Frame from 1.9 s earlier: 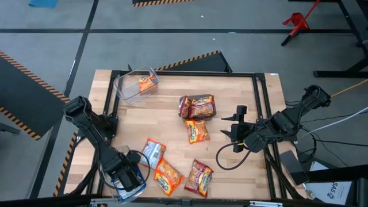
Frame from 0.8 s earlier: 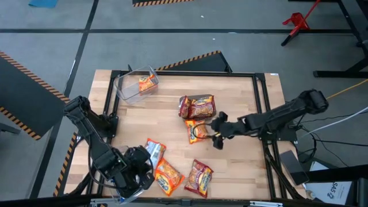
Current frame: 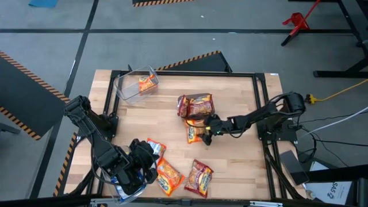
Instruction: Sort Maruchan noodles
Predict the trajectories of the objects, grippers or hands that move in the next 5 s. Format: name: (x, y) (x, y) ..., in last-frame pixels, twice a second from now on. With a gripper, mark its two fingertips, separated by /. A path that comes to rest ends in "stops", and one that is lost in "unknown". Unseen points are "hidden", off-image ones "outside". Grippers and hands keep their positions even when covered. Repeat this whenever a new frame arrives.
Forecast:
orange noodle packet: (197, 131) (196, 130) (191, 134) (188, 130) (189, 128) (189, 126) (189, 123) (189, 122) stops
robot's left gripper: (160, 157)/(160, 157) (160, 156)/(160, 156) (164, 146)/(165, 146) (168, 127)/(174, 131) (182, 132)/(186, 137) (186, 136)/(187, 143) (177, 120)/(178, 124) (171, 115)/(172, 117) (180, 118)/(180, 124) (189, 121)/(189, 129) (189, 120)/(190, 126)
robot's right gripper: (197, 136)/(203, 125) (198, 134)/(199, 132) (192, 138)/(192, 137) (191, 130)/(191, 130) (192, 132)/(192, 132) (192, 133)/(191, 132) (191, 127)/(191, 126) stops

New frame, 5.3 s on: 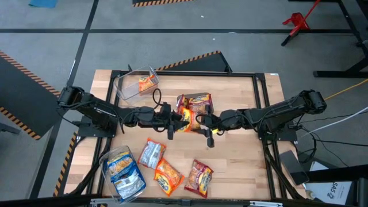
orange noodle packet: (188, 120) (171, 105) (155, 90) (138, 79) (124, 78) (130, 84) (131, 87) (131, 91) stops
robot's left gripper: (189, 118)/(190, 122) (184, 111)/(185, 114) (164, 90)/(166, 91) (133, 79)/(136, 79) (124, 81)/(127, 81) (130, 85)/(132, 84) (130, 87)/(133, 86) (127, 82)/(133, 82) (141, 89)/(143, 90) (142, 91)/(145, 93) (142, 91)/(145, 93)
robot's right gripper: (191, 131)/(190, 126) (193, 132)/(194, 123) (195, 130)/(196, 121) (197, 131)/(197, 122) (197, 131)/(197, 123) (197, 132)/(197, 123) (197, 133)/(197, 124) (197, 135)/(197, 126) (184, 151)/(181, 143) (167, 159)/(163, 151) (166, 148)/(163, 140)

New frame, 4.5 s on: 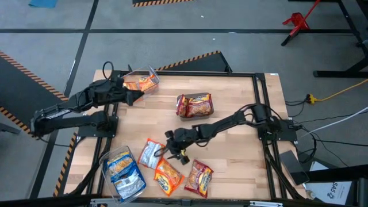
white and orange noodle packet: (152, 154) (152, 154) (152, 154) (152, 154) (151, 153) (157, 142) (164, 128) (171, 116) (176, 109) stops
robot's left gripper: (142, 91)/(145, 93) (142, 91)/(145, 93) (141, 90)/(144, 92) (141, 89)/(144, 91) (141, 89)/(144, 91) (141, 89)/(144, 90) (140, 87)/(143, 88) (144, 91)/(148, 92) (157, 95)/(159, 100) (168, 100)/(169, 106) (175, 105)/(174, 112)
robot's right gripper: (167, 159)/(163, 151) (166, 148)/(163, 140) (164, 151)/(161, 137) (162, 154)/(160, 143) (161, 148)/(161, 146) (163, 141)/(163, 141) (166, 127)/(166, 127) (176, 114)/(176, 114) (182, 103)/(182, 103) stops

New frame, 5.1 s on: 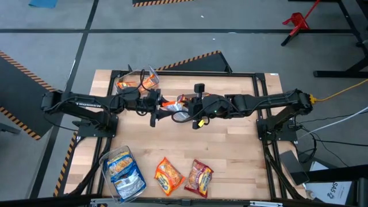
orange noodle packet: (127, 90) (127, 90) (127, 90) (127, 90) (127, 90) (128, 90) (130, 92) (131, 93) (136, 96) stops
white and orange noodle packet: (177, 110) (178, 110) (179, 103) (158, 81) (147, 73) (144, 76) (143, 79) (145, 80) (151, 85) stops
clear plastic container: (136, 85) (136, 85) (136, 85) (136, 85) (136, 85) (136, 85) (137, 86) (137, 86) (144, 90) stops
robot's left gripper: (176, 106)/(175, 112) (178, 106)/(178, 110) (177, 99)/(177, 100) (158, 82)/(159, 83) (142, 71)/(143, 72) (136, 77)/(137, 77) (133, 77)/(134, 77) (139, 81)/(143, 83) (153, 92)/(156, 94) (152, 91)/(155, 92) (151, 84)/(154, 86)
robot's right gripper: (182, 102)/(182, 102) (181, 103)/(181, 102) (187, 107)/(187, 99) (207, 96)/(209, 85) (212, 98)/(215, 87) (212, 102)/(214, 92) (209, 105)/(211, 95) (208, 108)/(209, 98) (208, 108)/(209, 98) (207, 110)/(209, 100) (206, 120)/(206, 109)

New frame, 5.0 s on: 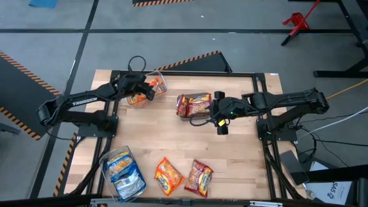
orange noodle packet: (168, 177) (168, 177) (168, 177) (168, 177) (168, 176) (166, 167) (164, 151) (173, 130) (180, 115) (179, 111) (177, 111)
robot's left gripper: (151, 84)/(154, 86) (153, 87)/(155, 90) (156, 92)/(157, 95) (158, 99)/(159, 103) (157, 100)/(158, 103) (157, 98)/(158, 102) (154, 91)/(156, 94) (154, 89)/(156, 93) (165, 101)/(164, 109) (173, 108)/(172, 117) (176, 106)/(174, 115)
robot's right gripper: (206, 120)/(206, 109) (192, 136)/(189, 125) (174, 172)/(169, 163) (161, 177)/(152, 165) (167, 176)/(158, 166) (162, 168)/(162, 167) (161, 147)/(160, 146) (170, 130)/(170, 129) (182, 106)/(182, 105) (178, 106)/(177, 105) (175, 107)/(175, 106)

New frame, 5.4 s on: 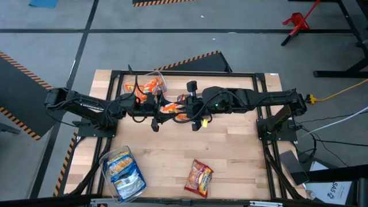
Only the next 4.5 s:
orange noodle packet: (175, 111) (165, 97) (154, 83) (146, 73) (143, 75) (140, 77) (138, 80) (137, 82) (137, 84) (136, 85)
robot's left gripper: (179, 106)/(178, 114) (179, 106)/(179, 110) (168, 86)/(169, 87) (144, 75)/(145, 75) (140, 78)/(140, 77) (140, 81)/(141, 80) (140, 82)/(141, 81) (141, 81)/(144, 81) (138, 77)/(140, 77) (145, 81)/(145, 82)
robot's right gripper: (174, 107)/(174, 106) (175, 112)/(174, 107) (197, 93)/(197, 83) (216, 94)/(217, 83) (220, 102)/(221, 91) (219, 104)/(219, 93) (219, 104)/(219, 93) (219, 108)/(219, 97) (219, 110)/(218, 99) (216, 114)/(214, 103)

